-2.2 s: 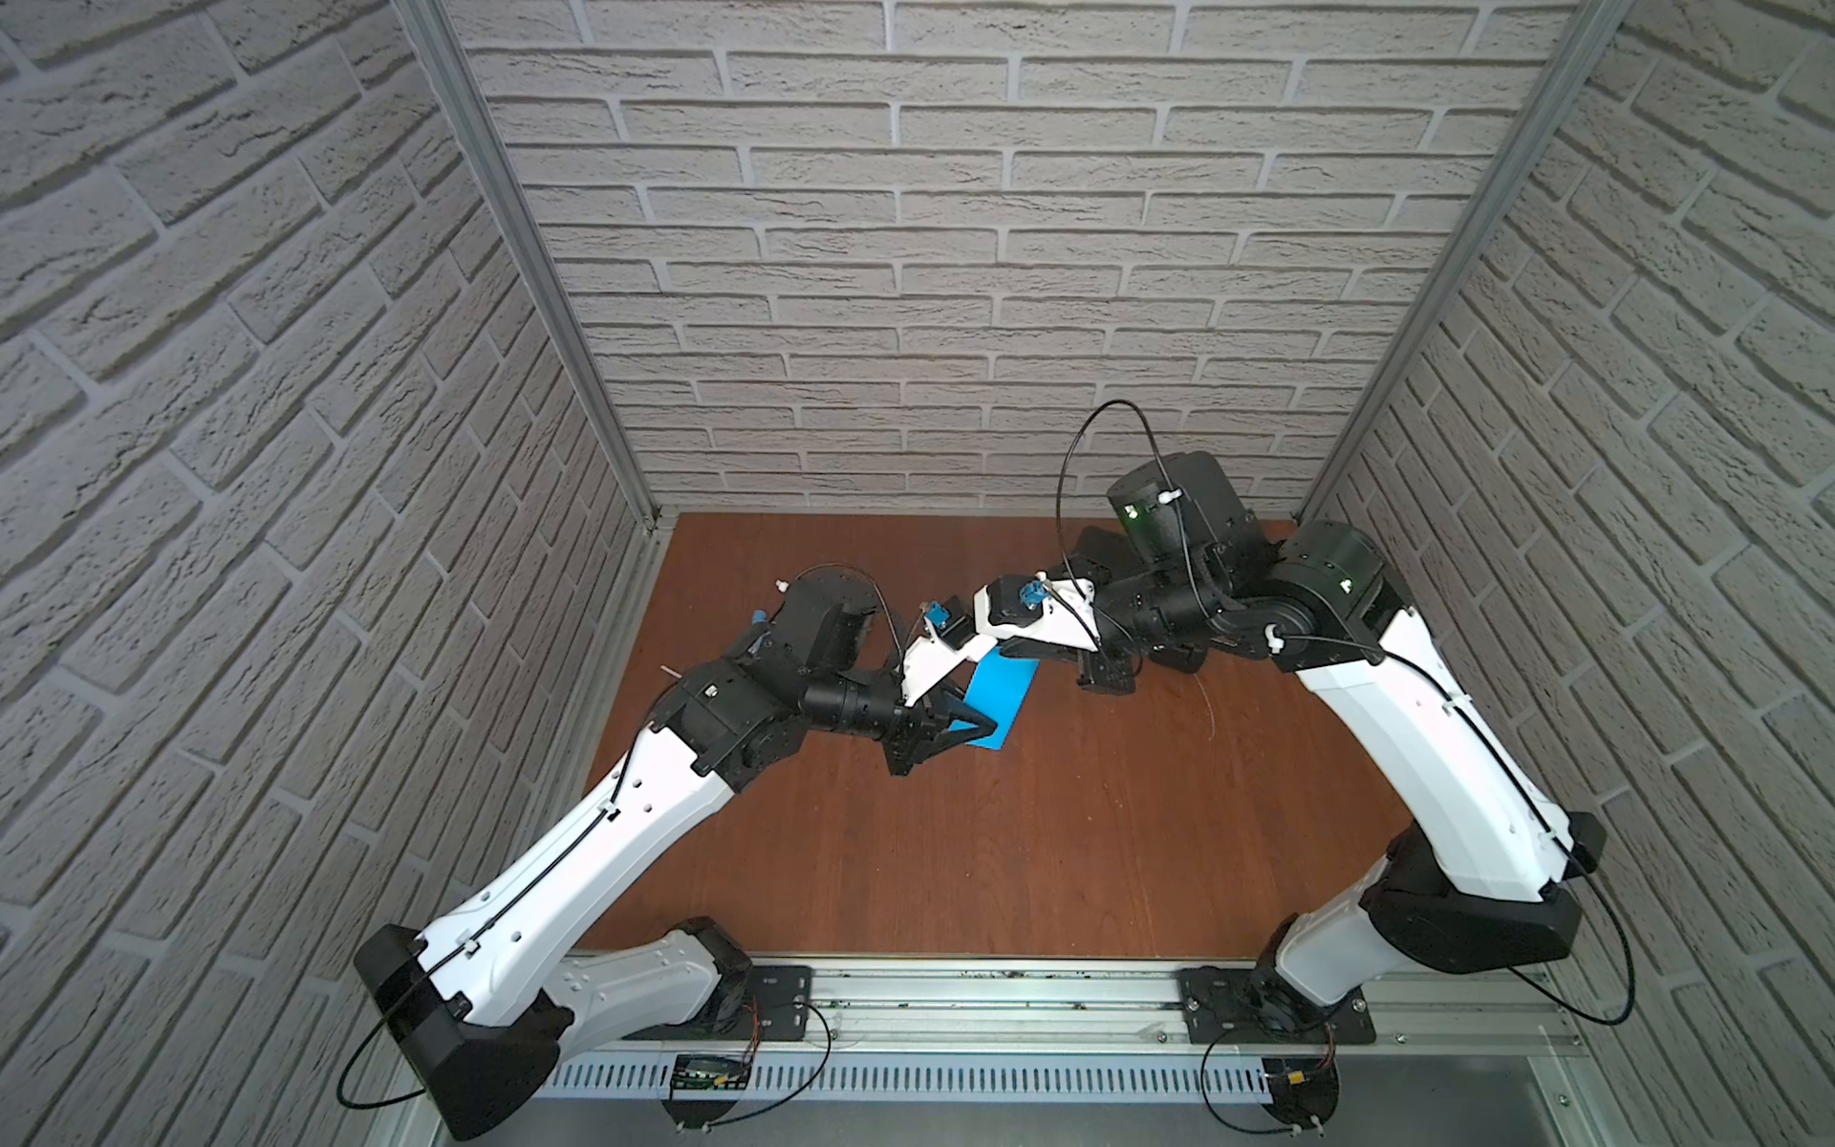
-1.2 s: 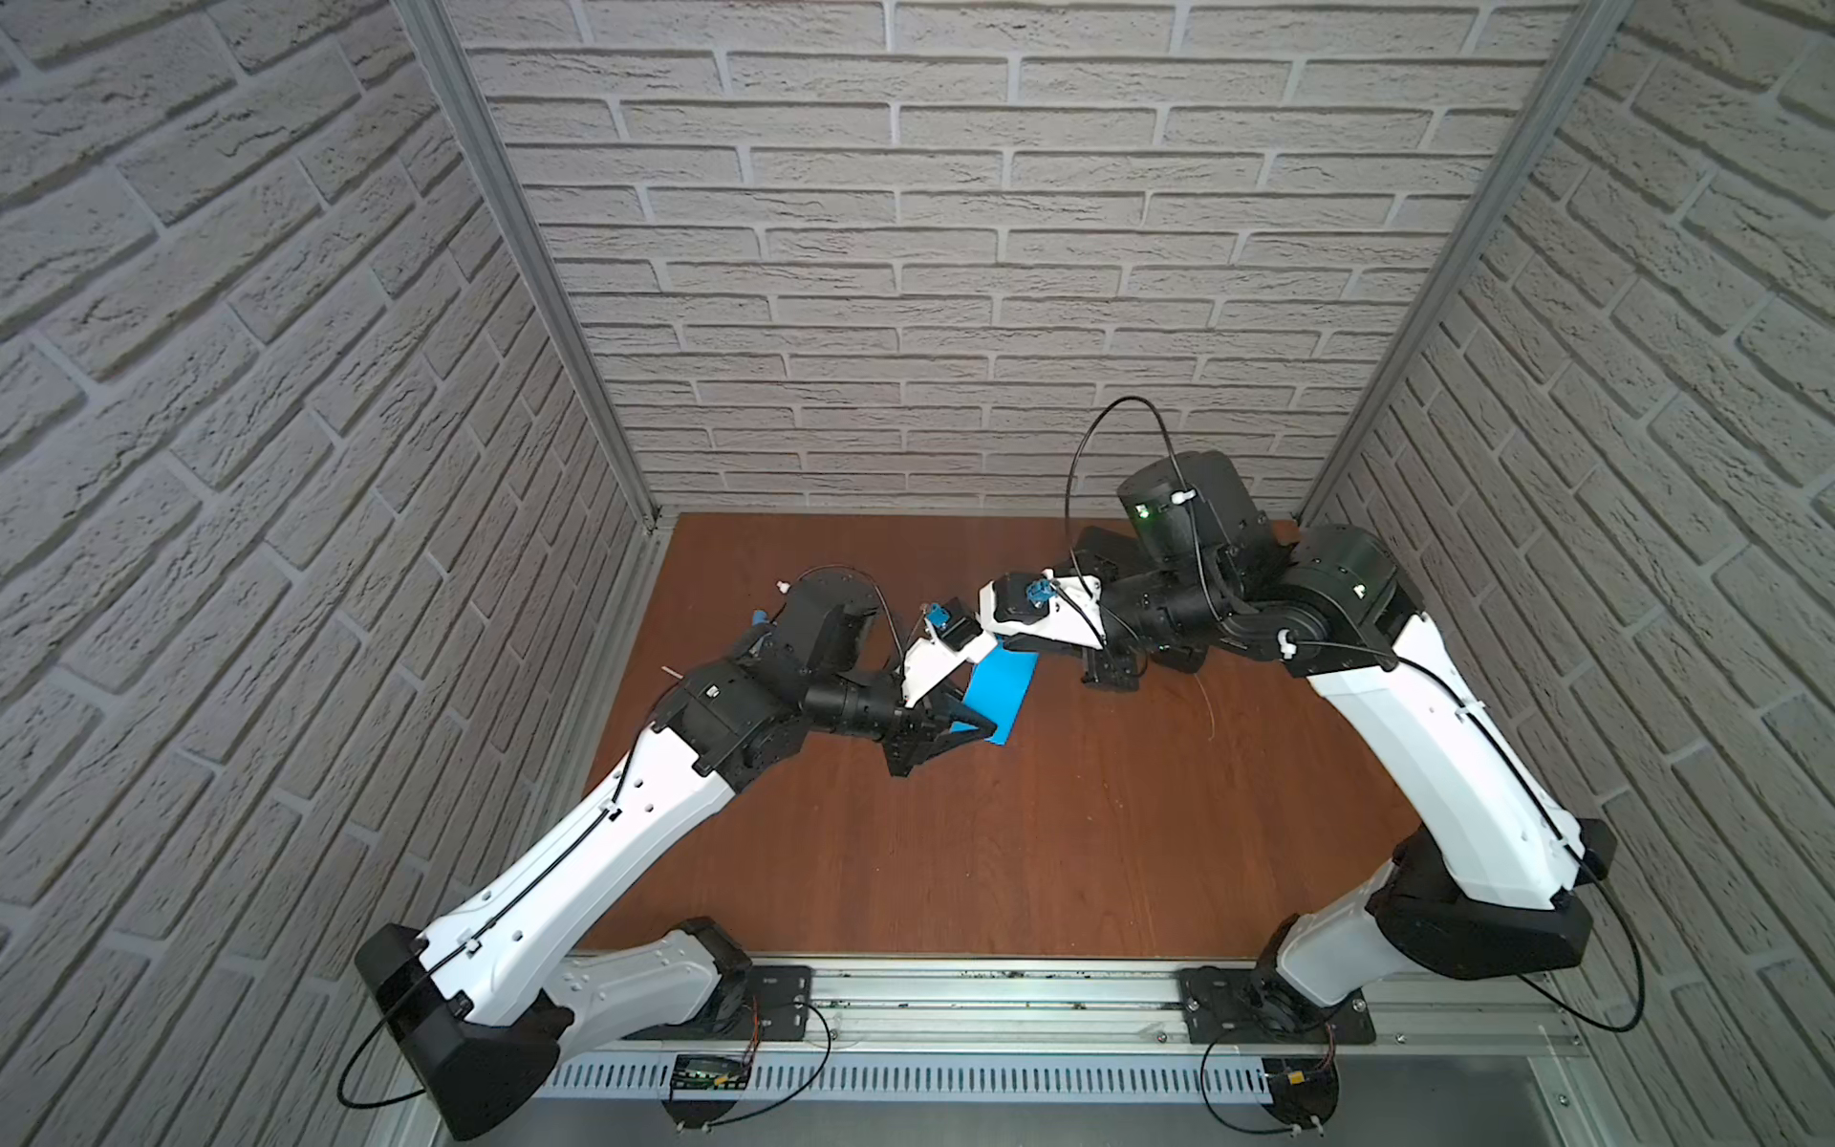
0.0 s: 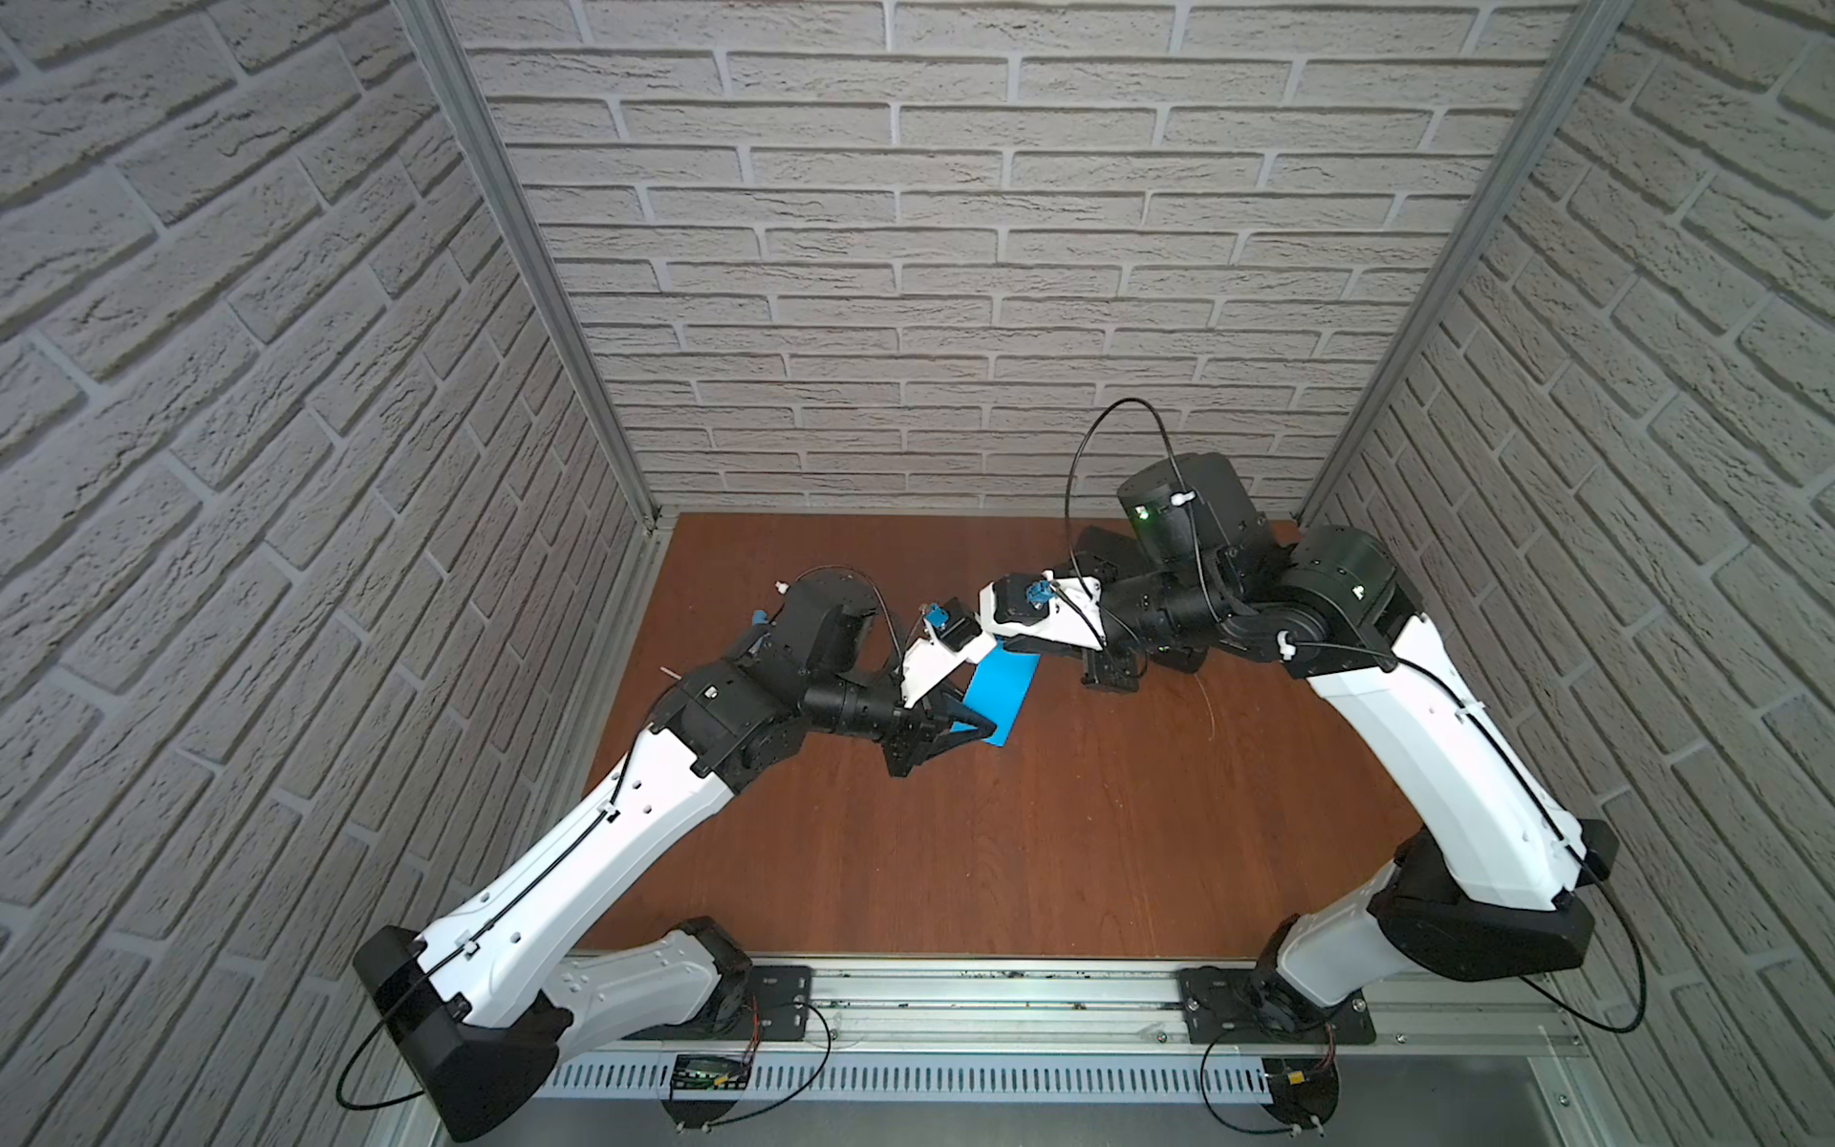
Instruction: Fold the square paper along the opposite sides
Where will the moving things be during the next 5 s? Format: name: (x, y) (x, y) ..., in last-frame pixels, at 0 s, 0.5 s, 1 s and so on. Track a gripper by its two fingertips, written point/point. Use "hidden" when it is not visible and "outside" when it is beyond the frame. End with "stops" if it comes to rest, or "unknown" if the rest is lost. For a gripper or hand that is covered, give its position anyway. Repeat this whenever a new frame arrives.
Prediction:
blue paper: (998, 691) (998, 689) (998, 686) (998, 680) (998, 675) (975, 645) (946, 609) stops
robot's left gripper: (987, 718)/(992, 728) (986, 718)/(992, 728) (986, 719)/(992, 728) (988, 722)/(989, 724) (987, 719)/(989, 721) (952, 690)/(954, 692) (965, 653)/(966, 655) (969, 636)/(971, 638) stops
robot's right gripper: (1010, 645)/(1010, 642) (1012, 644)/(1012, 642) (1012, 644)/(1012, 642) (1012, 644)/(1012, 642) (1008, 673)/(1009, 597) (1027, 631)/(1074, 561) (970, 620)/(986, 571) (960, 625)/(972, 582) (958, 622)/(967, 595) stops

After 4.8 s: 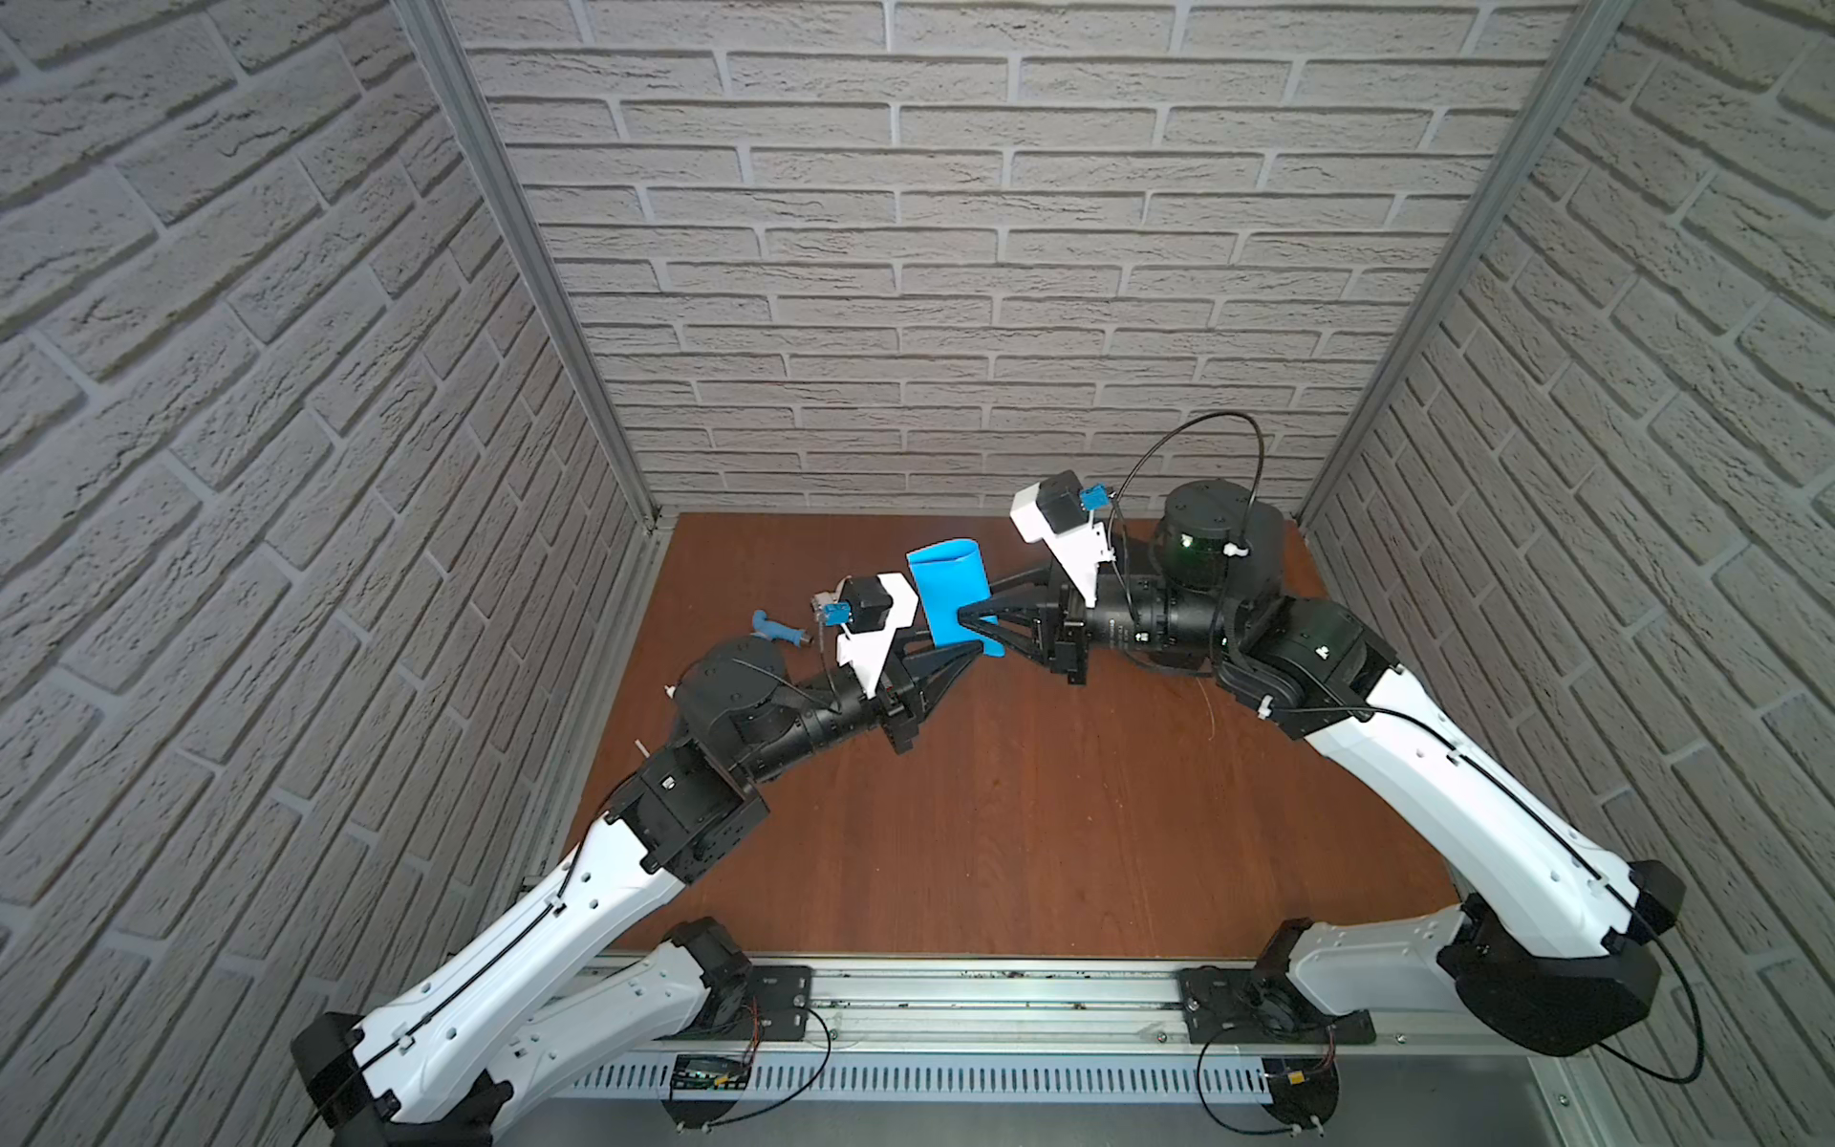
robot's left gripper: (967, 629)/(979, 643) (946, 609)/(963, 629) (944, 598)/(958, 618) (938, 618)/(950, 639) (942, 627)/(952, 647) (938, 630)/(947, 651) (932, 599)/(945, 618) (935, 588)/(948, 610) (935, 592)/(951, 624) stops
robot's right gripper: (961, 616)/(965, 602) (960, 617)/(964, 604) (959, 625)/(962, 612) (958, 635)/(960, 625) (960, 627)/(963, 618) (961, 623)/(964, 613) (959, 631)/(962, 619) (955, 637)/(957, 625) (954, 642)/(956, 630) (948, 650)/(950, 638) (944, 657)/(946, 644)

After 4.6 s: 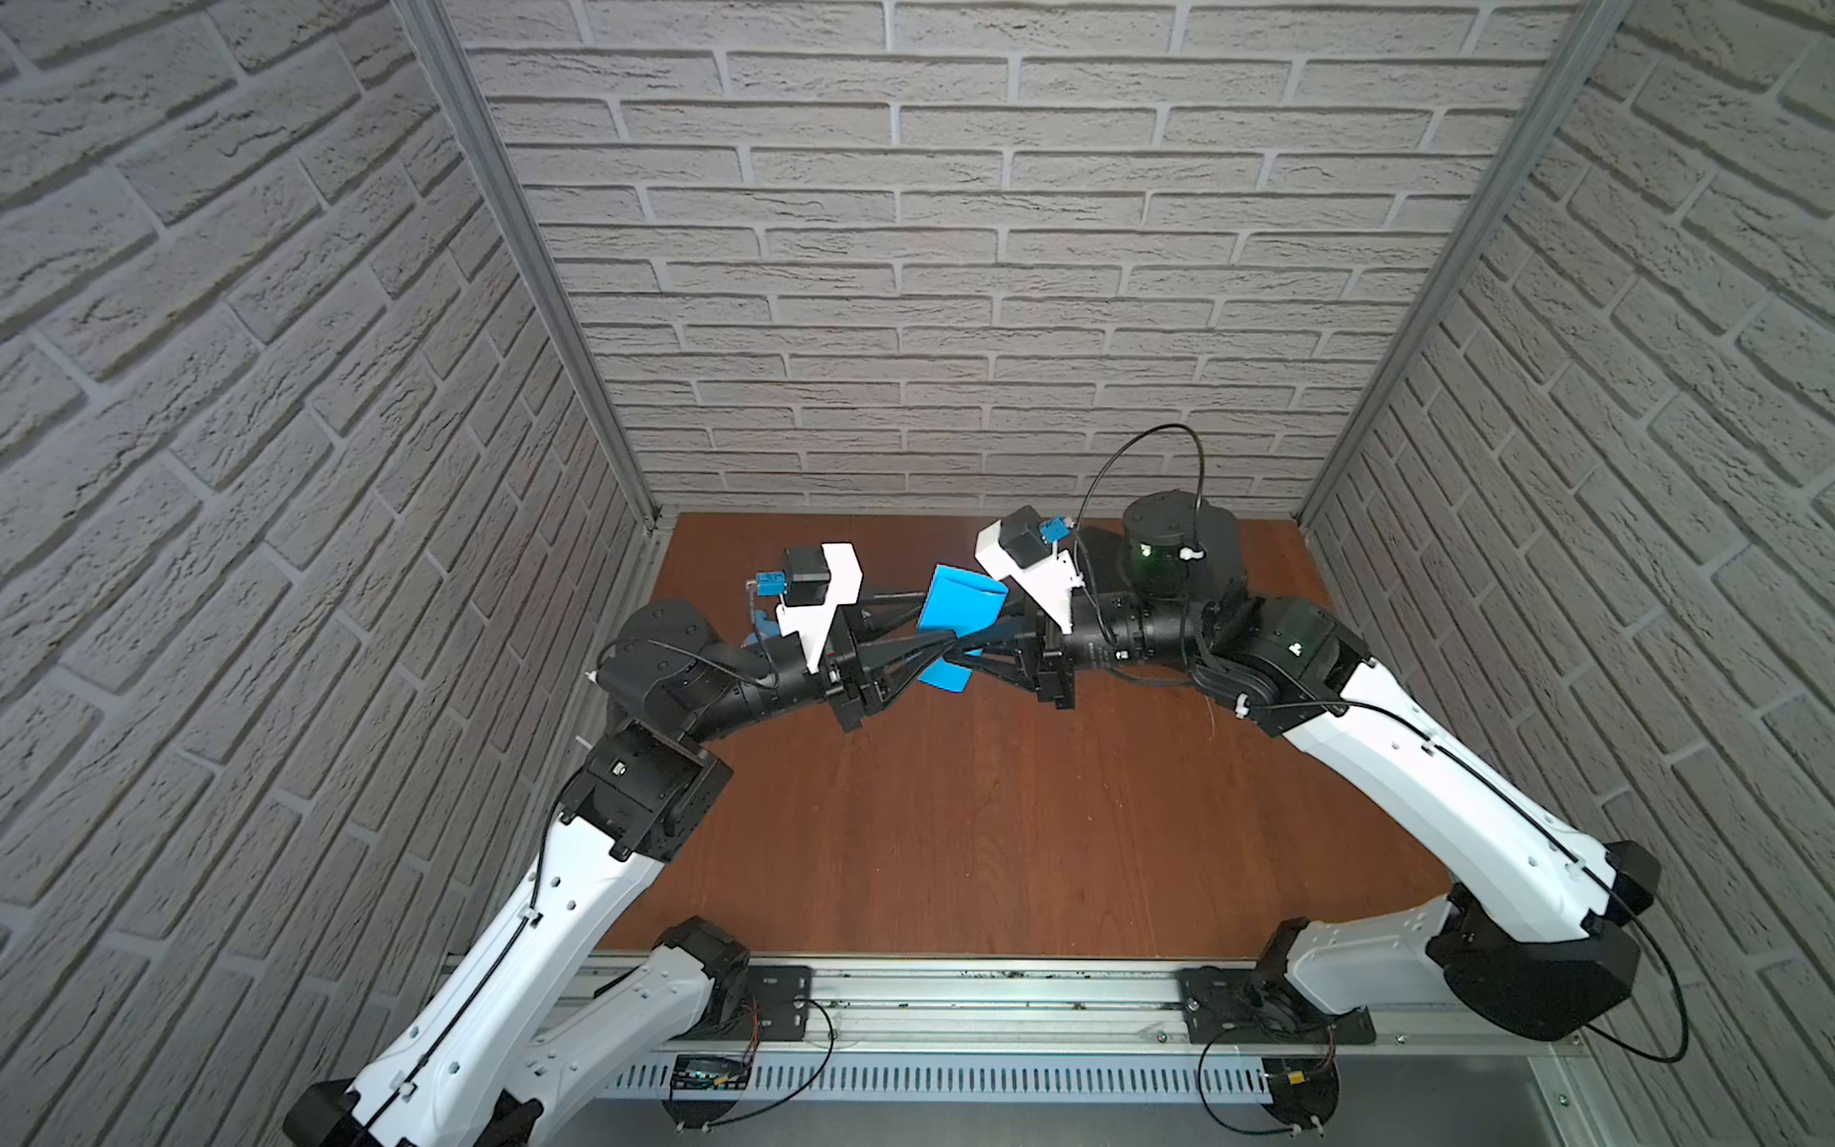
robot's left gripper: (934, 597)/(949, 629) (932, 599)/(946, 630) (931, 600)/(945, 630) (933, 599)/(947, 629) (936, 598)/(950, 627) (937, 599)/(950, 628) (932, 607)/(945, 636) (931, 607)/(945, 636) (931, 607)/(945, 636) (931, 607)/(946, 641) (945, 634)/(950, 651)

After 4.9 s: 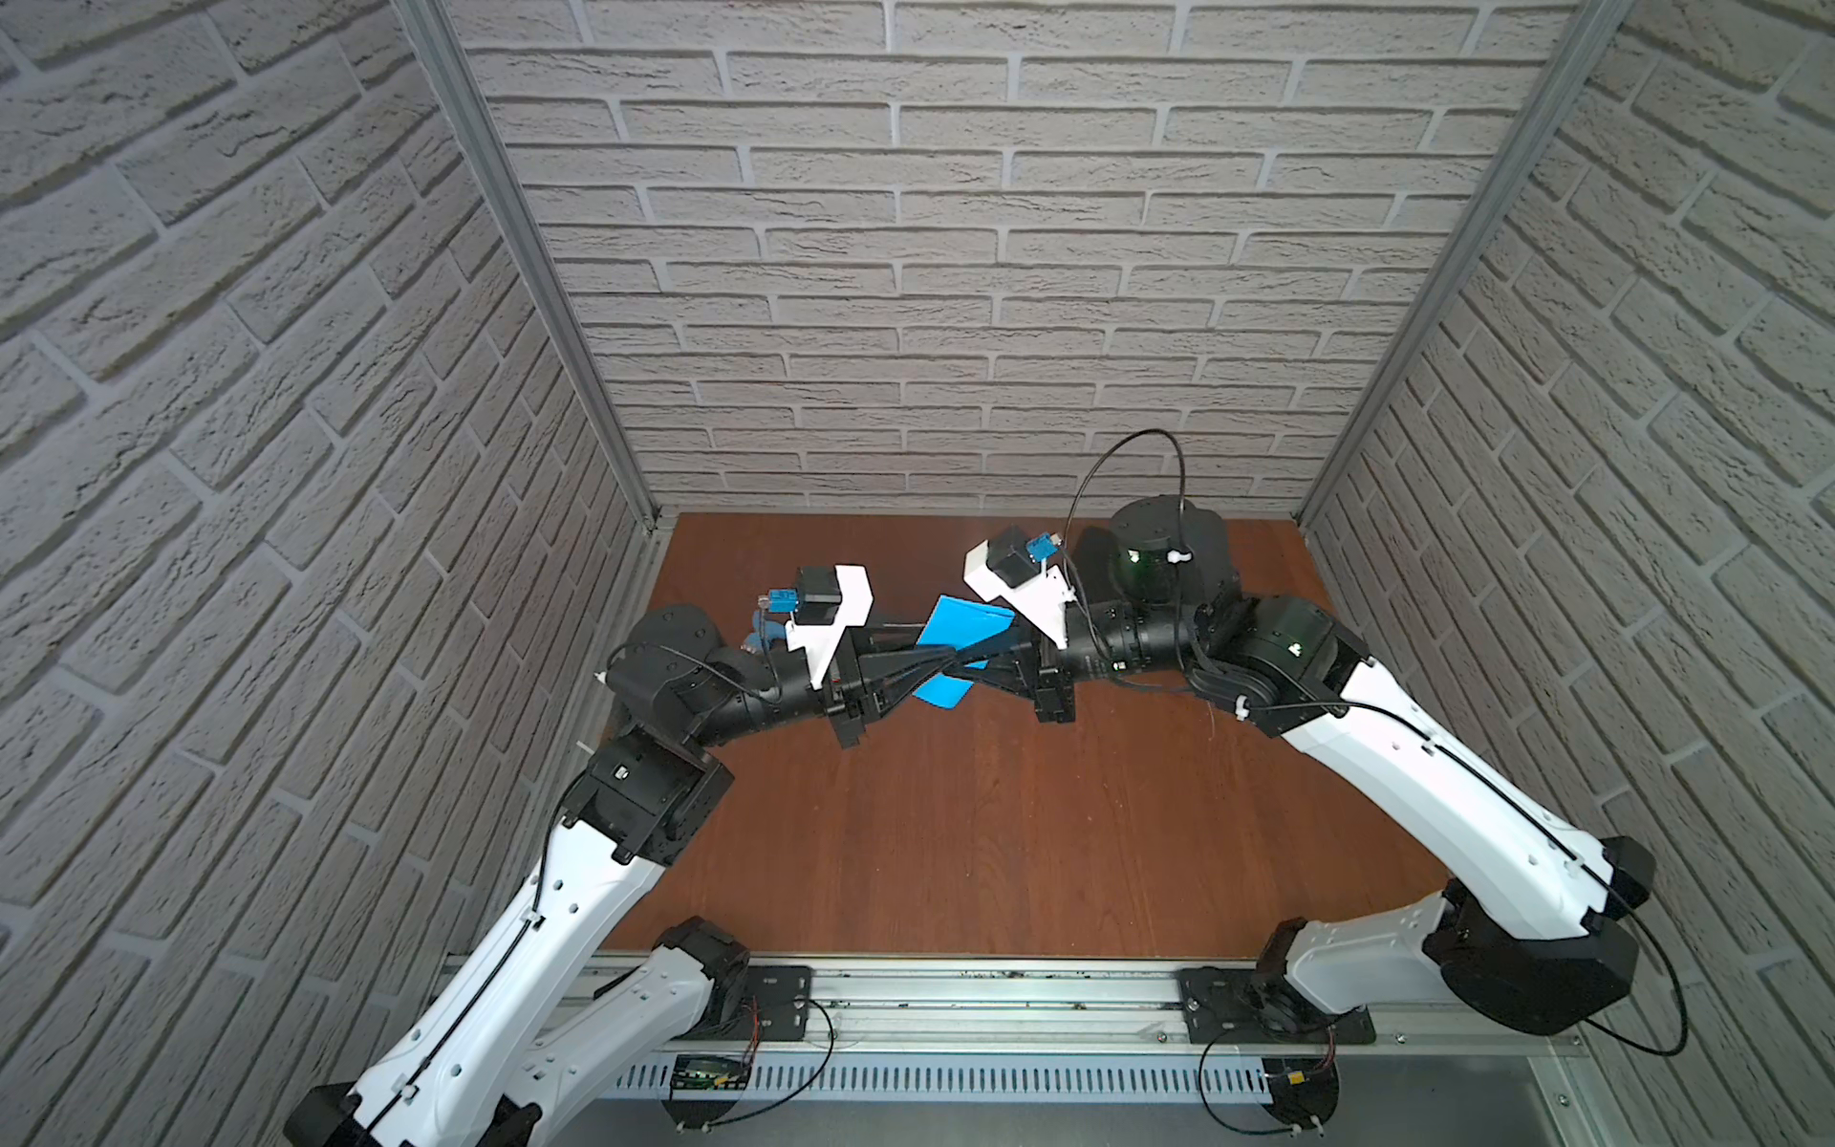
robot's right gripper: (945, 666)/(945, 663) (952, 677)/(952, 674) (953, 707)/(955, 649) (979, 693)/(974, 619) (981, 665)/(979, 616) (978, 644)/(978, 642) (979, 632)/(979, 630) (982, 617)/(982, 615) (982, 620)/(982, 611) (973, 648)/(973, 646) (970, 663)/(969, 662)

